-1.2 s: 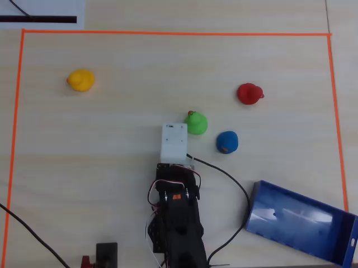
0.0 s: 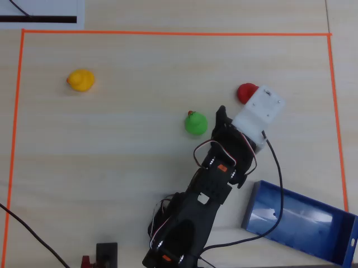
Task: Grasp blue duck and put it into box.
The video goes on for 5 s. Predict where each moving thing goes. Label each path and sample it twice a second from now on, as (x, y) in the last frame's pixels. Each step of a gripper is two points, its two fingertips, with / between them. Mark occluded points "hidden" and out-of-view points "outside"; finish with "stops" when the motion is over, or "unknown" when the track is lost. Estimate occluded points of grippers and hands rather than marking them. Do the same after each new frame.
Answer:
blue duck: hidden (227, 142) (227, 142) (228, 142) (229, 142) hidden hidden hidden hidden (294, 223) (295, 223)
black robot gripper: (223, 106)/(249, 120) (231, 115)/(253, 132) (222, 124)/(244, 140) (218, 130)/(238, 144) (221, 133)/(236, 145) (250, 159)/(260, 173) (286, 190)/(291, 206) (307, 192)/(309, 211) (319, 174)/(320, 197) (314, 159)/(315, 182) (243, 154)/(246, 166)

